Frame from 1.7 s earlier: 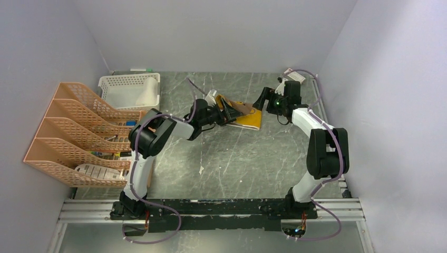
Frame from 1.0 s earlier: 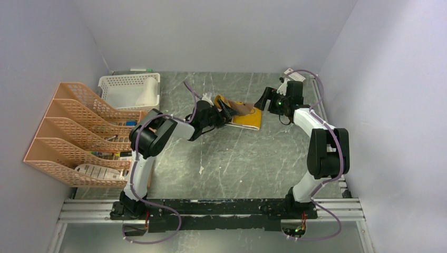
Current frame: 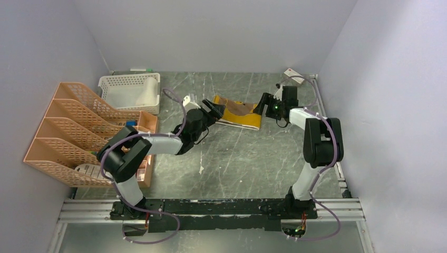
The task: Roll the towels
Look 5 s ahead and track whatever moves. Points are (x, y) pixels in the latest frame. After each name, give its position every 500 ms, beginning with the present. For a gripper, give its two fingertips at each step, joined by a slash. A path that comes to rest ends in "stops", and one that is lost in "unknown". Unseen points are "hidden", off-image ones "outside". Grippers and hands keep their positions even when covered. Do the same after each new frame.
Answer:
yellow and brown towel: (237, 113) (237, 113) (236, 119) (234, 125) (228, 128) (220, 129) (219, 129) (219, 129) (219, 127) stops
robot's left gripper: (213, 112)/(224, 105) (205, 115)/(219, 109) (200, 113)/(213, 108) (193, 129)/(205, 123) (173, 131)/(187, 125) (168, 133)/(183, 127) (169, 132)/(179, 124) (173, 134)/(181, 126) (174, 135)/(182, 128) (176, 138)/(184, 132) (196, 137)/(205, 133)
robot's right gripper: (254, 111)/(266, 115) (254, 116)/(259, 118) (257, 122)/(258, 123) (246, 143)/(246, 144) (214, 144)/(214, 148) (206, 151)/(224, 158) (225, 159)/(229, 139) (212, 152)/(211, 139) (211, 149)/(211, 147) (212, 138)/(212, 138) (218, 137)/(218, 136)

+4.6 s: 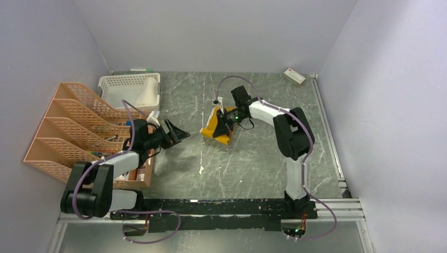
yellow and brown towel: (220, 125) (222, 125) (223, 124) (227, 122) (232, 120) (234, 117) (234, 117) (235, 117) (234, 116) (230, 121) (222, 132)
robot's left gripper: (180, 140)/(189, 134) (202, 136)/(211, 132) (208, 136)/(218, 132) (211, 130)/(218, 127) (216, 124)/(216, 124) (216, 124)/(216, 124) (217, 124)/(217, 124) (218, 124)/(218, 124) (216, 124)/(216, 124) (198, 116)/(207, 115) (190, 133)/(199, 131)
robot's right gripper: (213, 136)/(213, 136) (218, 137)/(218, 137) (219, 135)/(219, 135) (219, 131)/(220, 131) (221, 118)/(235, 110) (220, 146)/(229, 128) (226, 140)/(232, 125) (226, 139)/(230, 124) (228, 130)/(229, 129) (222, 137)/(222, 136) (219, 143)/(220, 143)

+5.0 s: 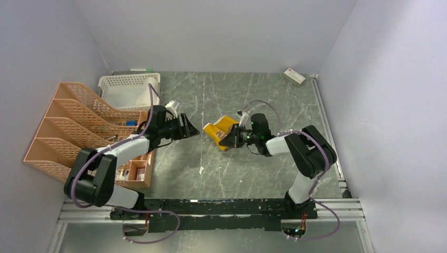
robot's left gripper: (190, 134)/(199, 132) (204, 135)/(213, 131) (205, 127)/(214, 123) (205, 134)/(216, 130) (204, 137)/(218, 132) (206, 141)/(221, 131) (205, 152)/(217, 138) (209, 147)/(220, 133) (208, 142)/(217, 129) (215, 137)/(215, 137) (212, 137)/(213, 137)
robot's right gripper: (219, 143)/(220, 143) (217, 143)/(217, 143) (217, 146)/(217, 146) (218, 147)/(218, 147) (220, 147)/(220, 147) (221, 148)/(222, 148) (222, 147)/(222, 147) (223, 148)/(224, 148) (224, 151)/(225, 151) (222, 142)/(235, 135) (220, 155)/(231, 137)

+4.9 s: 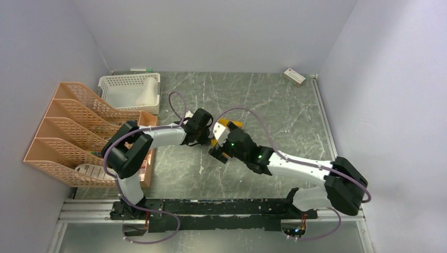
robot's left gripper: (213, 137)/(213, 137) (212, 137)/(212, 137) (207, 140)/(212, 135) (202, 142)/(214, 128) (208, 144)/(221, 132) (216, 138)/(217, 137) (216, 137)/(217, 136) (216, 137)/(217, 136) (211, 139)/(219, 132) (209, 139)/(219, 130) (206, 120)/(217, 111)
robot's right gripper: (217, 150)/(230, 132) (224, 157)/(231, 140) (226, 149)/(227, 148) (221, 145)/(222, 144) (221, 148)/(221, 148) (226, 137)/(241, 130) (210, 147)/(226, 133) (216, 157)/(228, 142) (224, 147)/(225, 146) (229, 140)/(230, 139) (224, 141)/(225, 141)

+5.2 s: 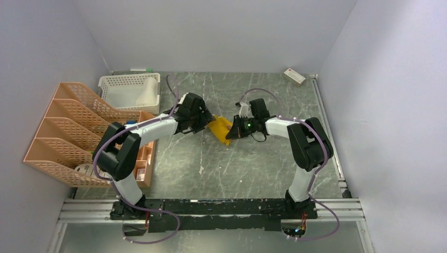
yellow and brown towel: (221, 130) (221, 128) (223, 126) (225, 124) (228, 123) (228, 123) (229, 123) (232, 121) (237, 120) (239, 124) (238, 126)
robot's left gripper: (203, 127)/(214, 119) (208, 129)/(219, 122) (221, 124)/(222, 123) (222, 121)/(222, 121) (222, 122)/(222, 122) (223, 122)/(224, 122) (223, 122)/(223, 122) (218, 123)/(225, 118) (222, 124)/(230, 120) (228, 114)/(236, 110) (230, 120)/(238, 117)
robot's right gripper: (227, 138)/(228, 137) (225, 136)/(226, 136) (223, 132)/(233, 132) (218, 137)/(231, 126) (222, 136)/(234, 125) (218, 134)/(229, 124) (223, 130)/(226, 127) (231, 125)/(232, 124) (242, 124)/(243, 124) (243, 128)/(243, 128) (242, 129)/(243, 130)

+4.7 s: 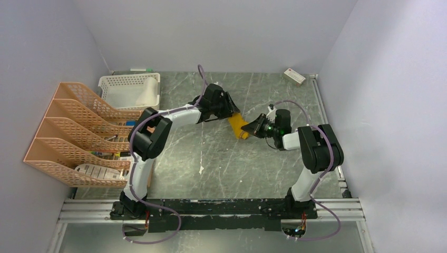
yellow and brown towel: (238, 124) (238, 127) (238, 129) (239, 129) (239, 130) (238, 132) (231, 129) (201, 101) (172, 79) (148, 87) (141, 90)
robot's left gripper: (232, 116)/(240, 112) (224, 124)/(238, 118) (226, 128)/(241, 120) (234, 129)/(247, 119) (236, 129)/(248, 119) (238, 136)/(250, 125) (240, 137)/(246, 132) (228, 132)/(232, 130) (164, 65)/(169, 64) (132, 81)/(137, 82) (129, 92)/(133, 92)
robot's right gripper: (242, 128)/(243, 129) (243, 130)/(243, 130) (243, 130)/(244, 130) (243, 131)/(244, 131) (241, 133)/(242, 133) (240, 129)/(240, 130) (239, 136)/(239, 136) (242, 119)/(253, 120) (246, 122)/(259, 121) (239, 136)/(252, 133) (238, 140)/(252, 137)

